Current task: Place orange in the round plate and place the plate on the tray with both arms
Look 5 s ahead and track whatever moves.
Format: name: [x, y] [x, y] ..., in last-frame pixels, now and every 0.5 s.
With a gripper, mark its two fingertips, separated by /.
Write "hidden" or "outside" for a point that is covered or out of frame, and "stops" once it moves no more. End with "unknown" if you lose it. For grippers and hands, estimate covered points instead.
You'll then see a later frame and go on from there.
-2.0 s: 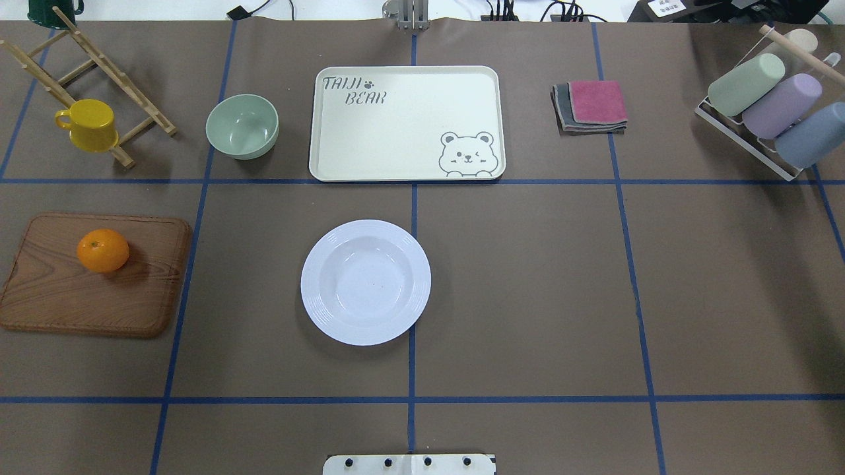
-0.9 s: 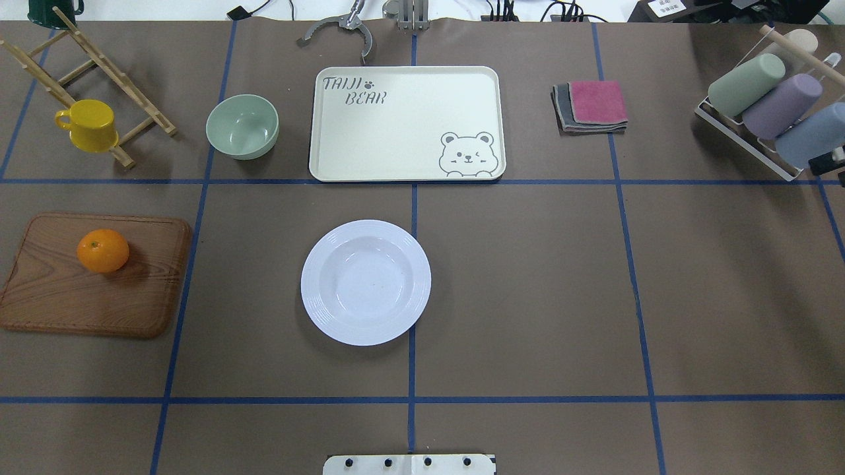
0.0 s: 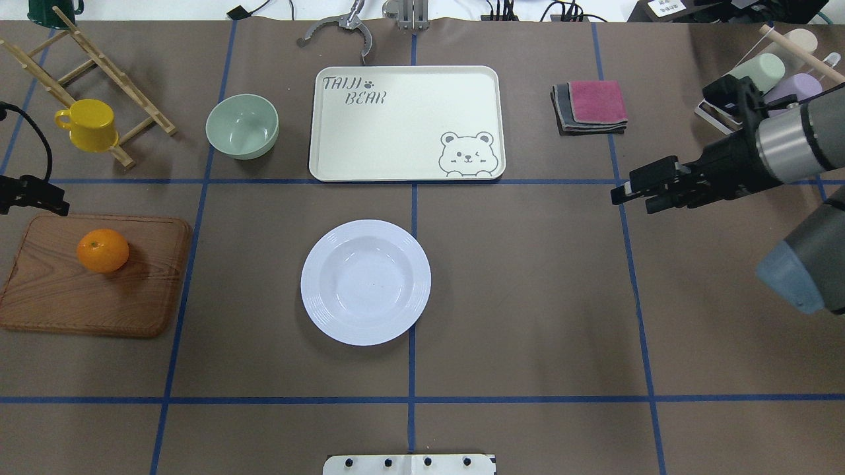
orange: [103, 251] [103, 251] [103, 251] [103, 251] [103, 251] [119, 245] [215, 242] [300, 265] [337, 283] stops
robot's left gripper: [11, 209]/[66, 211] [58, 221]/[110, 220] [65, 228]/[116, 226] [77, 242]/[126, 239] [81, 256]/[127, 253] [103, 248]/[144, 245] [190, 231]/[232, 224] [281, 270]/[323, 261] [323, 292]/[364, 284] [322, 293]/[366, 284] [309, 276]/[360, 265]
robot's right gripper: [607, 201]/[640, 209] [536, 222]/[571, 231] [517, 238]/[551, 246] [511, 246]/[545, 252] [505, 250]/[540, 257] [484, 251]/[519, 256] [441, 253]/[474, 258] [428, 266]/[460, 270] [417, 269]/[449, 274] [412, 277]/[443, 281] [400, 283]/[430, 287]

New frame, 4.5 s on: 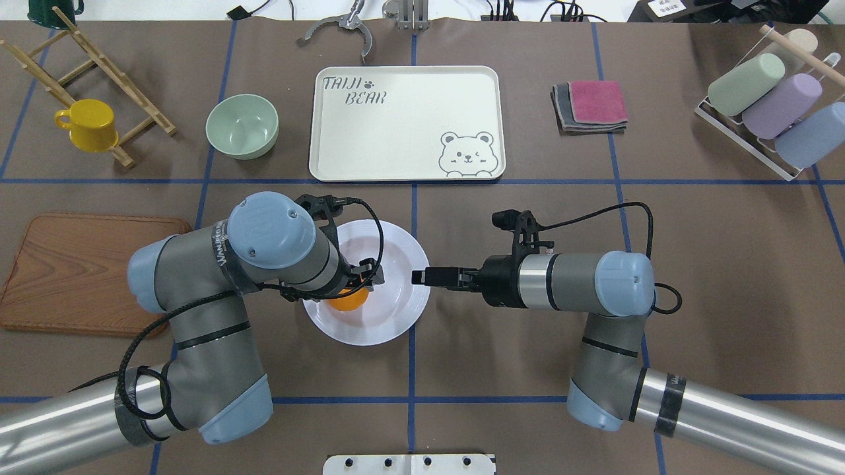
orange: [346, 289] [339, 288] [332, 287] [326, 283] [320, 245] [326, 192] [356, 121] [375, 113] [392, 113] [399, 112] [398, 117]
white round plate: [366, 282] [360, 281] [354, 281] [348, 277] [345, 242] [351, 195] [377, 131] [394, 121] [408, 122] [414, 122] [416, 123]
robot's left gripper: [322, 293]/[366, 284] [308, 274]/[359, 264] [272, 247]/[327, 240] [225, 215]/[282, 208] [167, 178]/[225, 177] [106, 159]/[163, 167] [78, 153]/[134, 165] [76, 154]/[132, 165] stops
robot's right gripper: [411, 277]/[443, 281] [399, 284]/[430, 287] [390, 286]/[416, 289] [383, 283]/[394, 285] [384, 272]/[385, 272] [386, 208]/[387, 210] [404, 158]/[404, 159] [412, 146]/[413, 148] [423, 151]/[423, 153] [429, 147]/[432, 153] [423, 125]/[450, 160]

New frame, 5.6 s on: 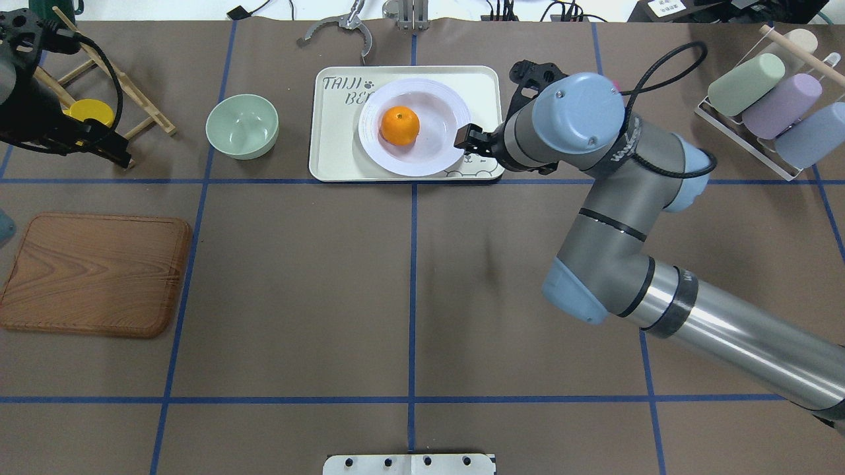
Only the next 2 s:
robot's left gripper: [65, 150]/[122, 162] [4, 158]/[60, 176] outside outside outside
robot's right gripper: [468, 150]/[516, 165] [573, 120]/[628, 125] [724, 121]/[780, 115] outside outside

